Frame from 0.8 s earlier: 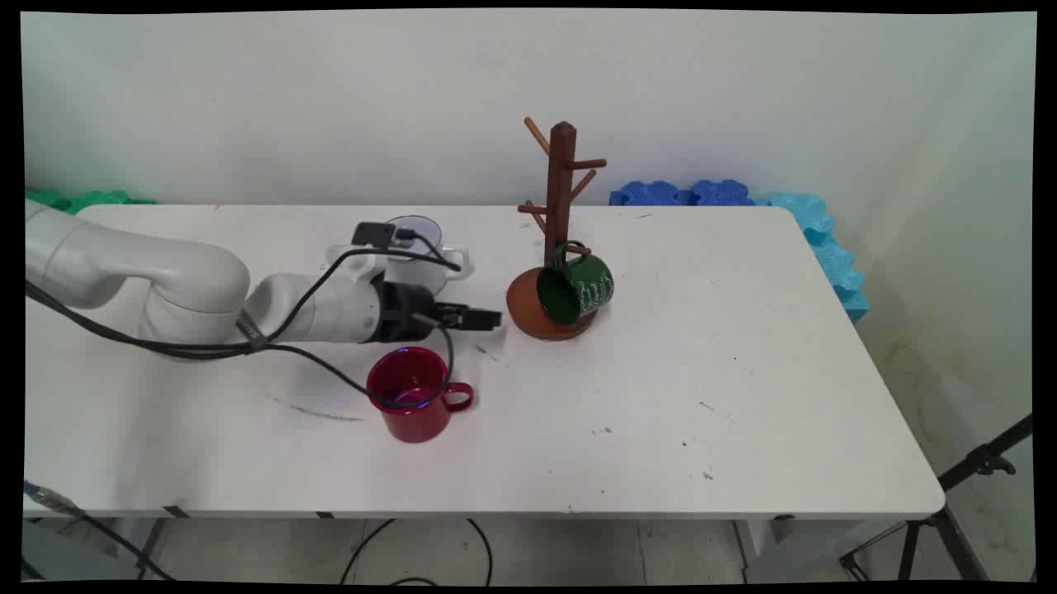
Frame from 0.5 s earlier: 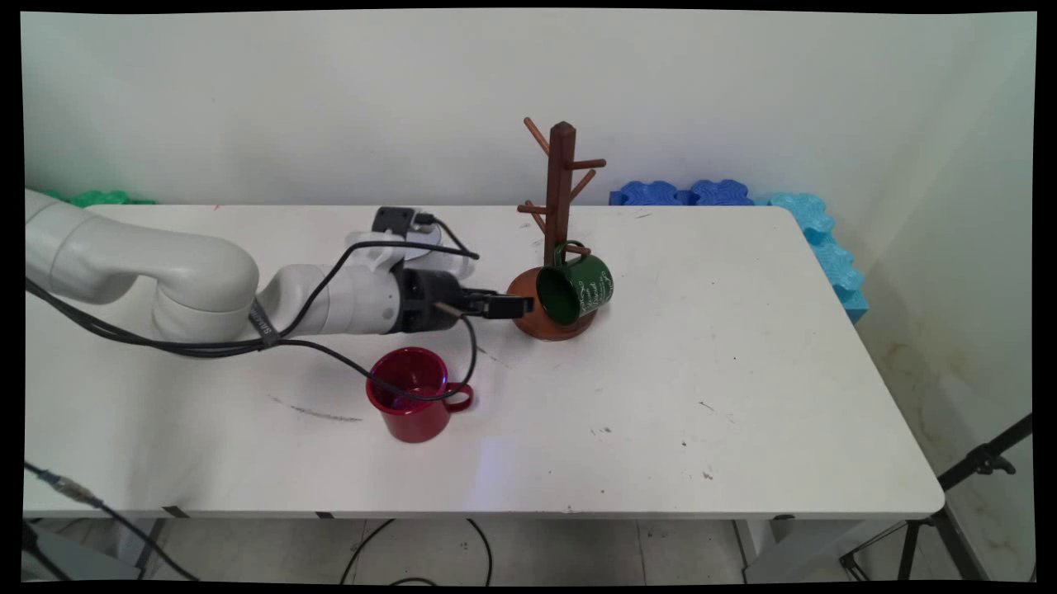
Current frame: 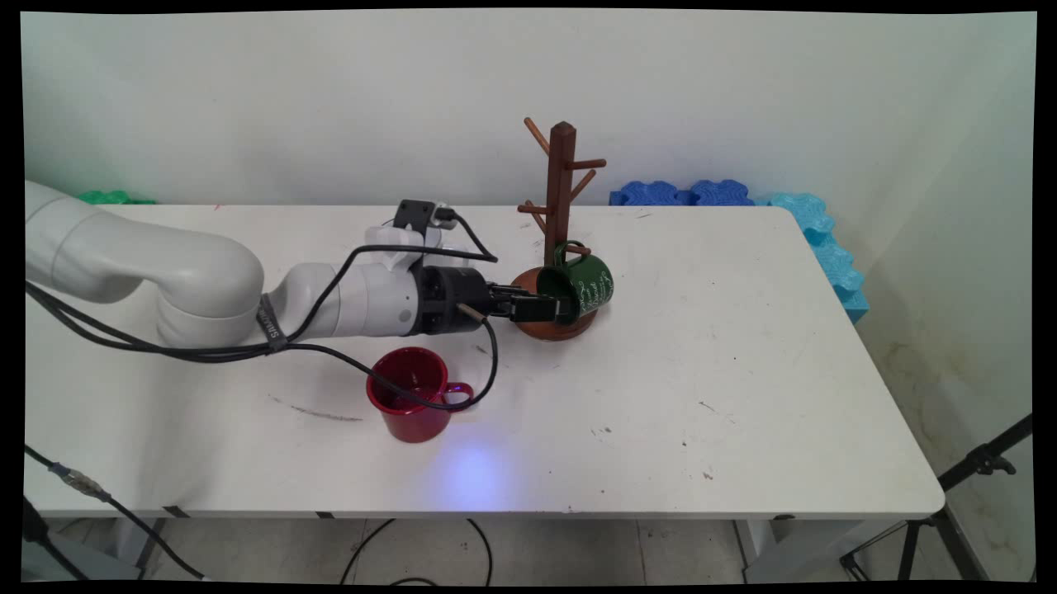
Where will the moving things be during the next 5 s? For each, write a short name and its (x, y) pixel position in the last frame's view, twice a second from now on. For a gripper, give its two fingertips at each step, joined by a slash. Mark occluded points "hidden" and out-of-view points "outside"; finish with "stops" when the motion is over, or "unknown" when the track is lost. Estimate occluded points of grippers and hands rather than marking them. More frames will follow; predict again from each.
green mug with white lettering: (575, 285) (575, 285) (575, 285) (581, 283) (587, 280) (594, 279) (604, 282) (616, 288) (614, 295) (593, 273) (568, 260)
black robot gripper: (557, 312)/(560, 302) (583, 310)/(588, 300) (606, 308)/(612, 298) (607, 306)/(609, 295) (609, 303)/(605, 291) (614, 303)/(606, 289) (625, 305)/(617, 293) (636, 309)/(626, 298) (634, 317)/(624, 305) (612, 296)/(602, 284) (581, 286)/(573, 274)

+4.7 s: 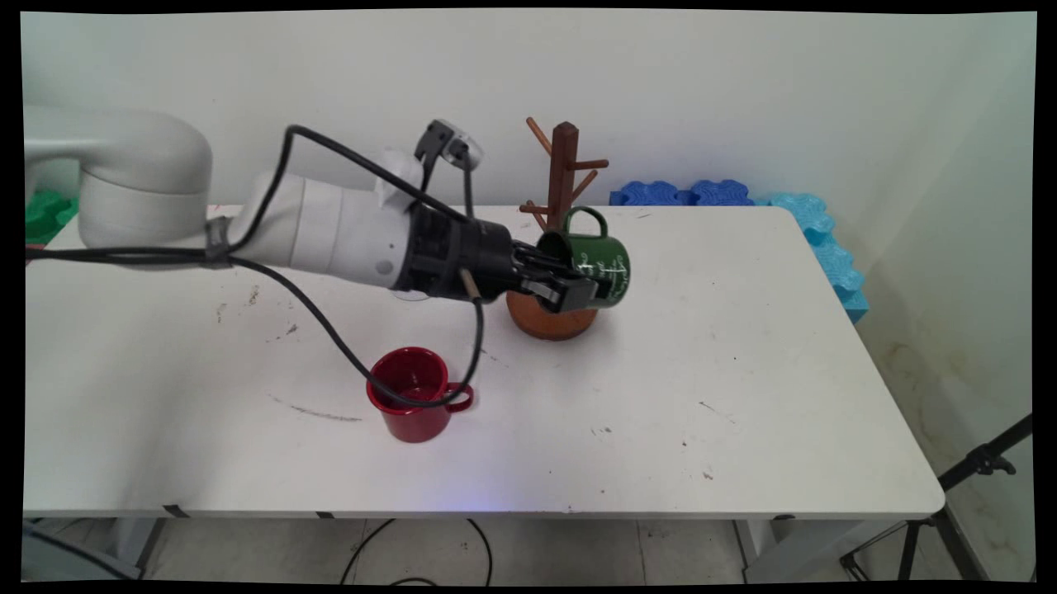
green mug with white lettering: (586, 266) (559, 257) (531, 249) (487, 250) (446, 254) (427, 265) (422, 272) (424, 280) (428, 292) (434, 304) (438, 312)
black robot gripper: (604, 289)/(595, 277) (569, 285)/(562, 272) (533, 280)/(528, 266) (483, 283)/(481, 268) (438, 287)/(439, 272) (416, 296)/(421, 282) (412, 302)/(417, 287) (414, 309)/(421, 294) (419, 319)/(426, 304) (423, 329)/(431, 314) (428, 336)/(435, 321)

